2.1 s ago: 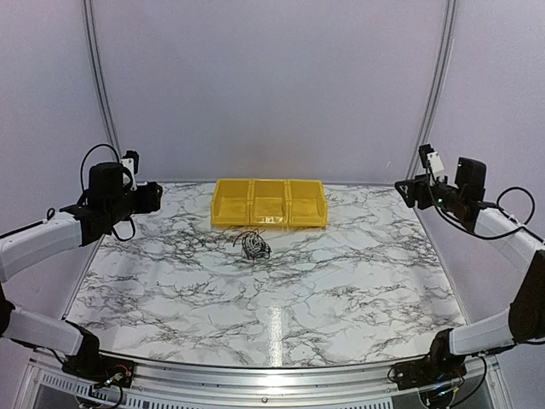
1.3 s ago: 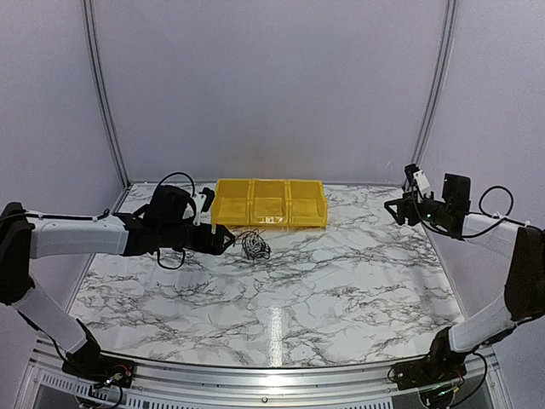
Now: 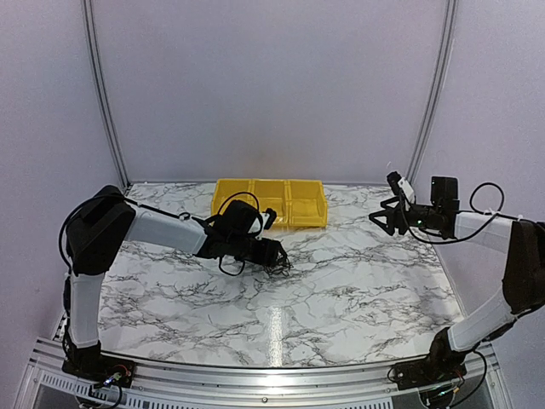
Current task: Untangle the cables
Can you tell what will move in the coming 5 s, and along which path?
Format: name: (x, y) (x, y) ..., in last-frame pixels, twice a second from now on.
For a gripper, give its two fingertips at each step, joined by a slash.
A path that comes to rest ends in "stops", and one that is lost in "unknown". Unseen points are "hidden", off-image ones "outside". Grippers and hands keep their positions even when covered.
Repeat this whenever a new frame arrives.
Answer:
robot's left gripper: (268, 254)/(286, 258) (244, 217)/(272, 228) (211, 207)/(236, 213) (233, 217)/(250, 222) (258, 243)/(272, 247) (262, 253)/(272, 255) (268, 251)/(273, 252) (275, 251)/(275, 251) (282, 245)/(282, 245) stops
robot's right gripper: (369, 217)/(380, 205) (367, 219)/(377, 207) (363, 219)/(370, 208) (321, 235)/(323, 230) (303, 258)/(305, 245) (319, 245)/(324, 232) (319, 245)/(323, 232) (314, 239)/(318, 227) (290, 244)/(292, 232) (283, 243)/(285, 235) (283, 238)/(283, 238)

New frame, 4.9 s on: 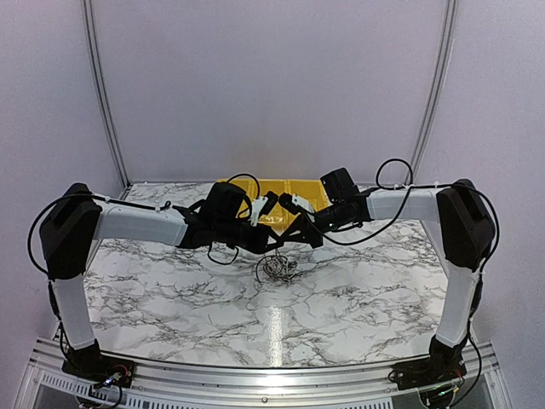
short black cable: (278, 262) (274, 262) (267, 261) (257, 253) (231, 224) (237, 244) (236, 250) (230, 250) (223, 235) (223, 225) (231, 233)
long black cable: (278, 268) (275, 267) (268, 266) (258, 261) (232, 246) (238, 266) (238, 264) (232, 266) (227, 262) (227, 260) (228, 267)
red cable: (275, 268) (272, 268) (265, 268) (256, 263) (231, 251) (239, 273) (237, 269) (231, 272) (227, 268) (228, 266) (228, 272)
white cable: (278, 268) (276, 267) (269, 266) (259, 261) (234, 246) (241, 268) (239, 264) (232, 266) (232, 261) (234, 259) (233, 267)
robot's left gripper: (282, 244)/(283, 244) (268, 245)/(268, 245) (264, 247)/(264, 247) (254, 235)/(255, 235) (231, 170)/(231, 170) (237, 206)/(237, 206) (228, 230)/(228, 230) (225, 224)/(225, 224) (218, 213)/(218, 213) (207, 135)/(208, 135) (237, 182)/(237, 182)
robot's right gripper: (282, 239)/(282, 239) (283, 248)/(285, 241) (272, 261)/(278, 251) (266, 263)/(273, 255) (265, 260)/(272, 252) (275, 256)/(282, 246) (250, 243)/(259, 235) (233, 253)/(244, 247) (227, 258)/(237, 252) (265, 247)/(275, 240) (282, 229)/(288, 217)

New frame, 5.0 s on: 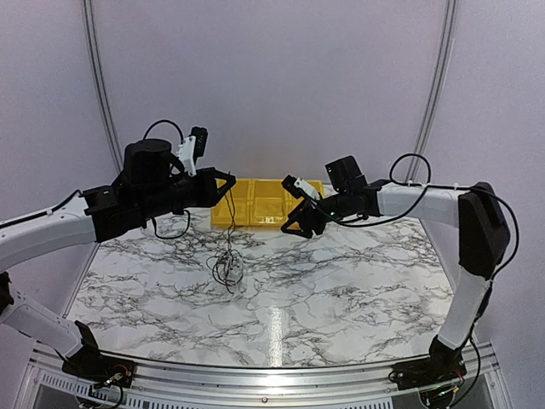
short black cable: (229, 233) (254, 228) (242, 227) (235, 221) (234, 207) (233, 193) (251, 224) (273, 227) (271, 222) (266, 194) (244, 161)
long black cable: (227, 268) (257, 262) (245, 259) (239, 254) (248, 257) (258, 261) stops
red cable: (227, 272) (258, 268) (247, 265) (240, 259) (248, 262) (257, 266) stops
white cable: (231, 268) (261, 262) (249, 258) (244, 254) (252, 258) (260, 263) stops
robot's left gripper: (234, 180)/(234, 180) (248, 178)/(248, 178) (247, 181)/(247, 181) (244, 181)/(245, 181) (228, 113)/(228, 113) (216, 108)/(216, 108) (253, 181)/(253, 181) (273, 184)/(273, 184) (266, 189)/(266, 189) (253, 135)/(254, 135) (240, 115)/(240, 115)
robot's right gripper: (282, 231)/(289, 219) (264, 248)/(265, 231) (245, 261)/(247, 247) (235, 254)/(239, 249) (239, 253)/(241, 250) (273, 262)/(277, 255) (287, 226)/(291, 213) (278, 212)/(283, 201) (301, 194)/(301, 194) (322, 196)/(329, 189) (346, 227)/(353, 217)

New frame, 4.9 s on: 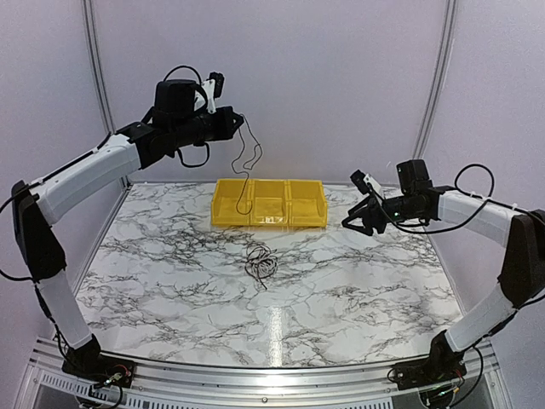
short black cable: (247, 162) (237, 158) (234, 179) (234, 196) (233, 202) stops
robot's left gripper: (242, 120)/(243, 120) (236, 116)/(236, 116) (234, 134)/(235, 134) (233, 171)/(234, 171) (234, 185)/(234, 185) (232, 195)/(241, 195) (222, 179)/(239, 179) (238, 217)/(250, 220) (243, 236)/(257, 239) (226, 217)/(244, 217) (225, 212)/(242, 210)
robot's right gripper: (343, 223)/(349, 213) (344, 228)/(351, 219) (343, 231)/(349, 222) (342, 232)/(347, 223) (342, 232)/(347, 223) (342, 233)/(347, 225) (341, 233)/(347, 225) (340, 228)/(345, 218) (317, 233)/(321, 222) (287, 250)/(289, 237) (273, 260)/(273, 246)

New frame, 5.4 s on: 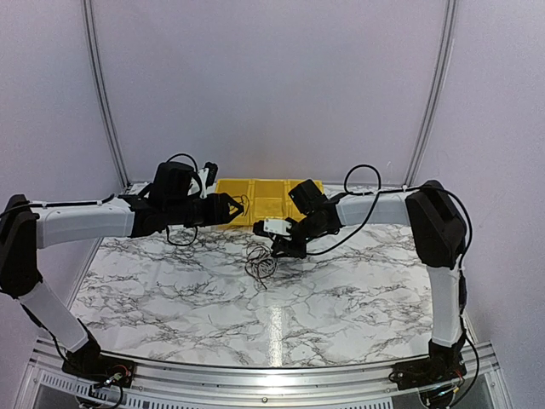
long black cable: (261, 262) (264, 257) (272, 254) (275, 260) (276, 260) (283, 205) (300, 175) (299, 202) (290, 240) (286, 249) (273, 231)
red cable: (260, 268) (263, 267) (271, 265) (274, 273) (277, 275) (283, 279) (290, 280) stops
white cable: (262, 264) (267, 264) (273, 262) (276, 267) (277, 269) (285, 272) (292, 268) stops
robot's left gripper: (226, 212)/(242, 209) (227, 213)/(242, 209) (252, 232)/(268, 231) (261, 255)/(275, 255) (271, 254)/(283, 252) (280, 259)/(284, 258) (280, 261)/(284, 260) (254, 265)/(266, 264) (245, 231)/(259, 232) (269, 225)/(282, 232) (267, 219)/(268, 220)
robot's right gripper: (273, 256)/(274, 249) (278, 248)/(278, 247) (282, 242)/(282, 241) (281, 246)/(281, 245) (280, 249)/(280, 248) (284, 164)/(285, 163) (312, 104)/(312, 103) (308, 157)/(308, 157) (304, 213)/(304, 213) (293, 227)/(293, 227) (291, 237)/(292, 221)

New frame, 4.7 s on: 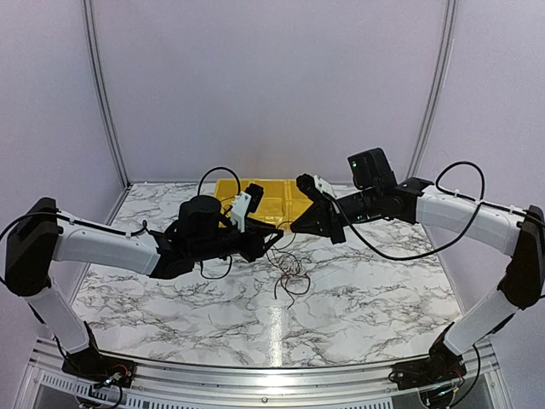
long black cable: (284, 254) (262, 211) (240, 215) (187, 171) (98, 141) (160, 153) (209, 167) (240, 160) (262, 138) (259, 124) (279, 145)
robot's left gripper: (275, 229)/(282, 234) (243, 187)/(243, 187) (214, 194)/(215, 194) (134, 110)/(134, 110) (65, 82)/(65, 82) (121, 101)/(122, 101) (189, 127)/(190, 127) (217, 105)/(218, 105) (239, 85)/(240, 85) (245, 67)/(246, 67) (260, 98)/(260, 98)
robot's right gripper: (291, 229)/(291, 229) (288, 250)/(294, 230) (279, 270)/(284, 258) (279, 266)/(280, 265) (282, 265)/(283, 264) (285, 267)/(290, 254) (301, 246)/(307, 230) (329, 221)/(338, 206) (335, 215)/(345, 202) stops

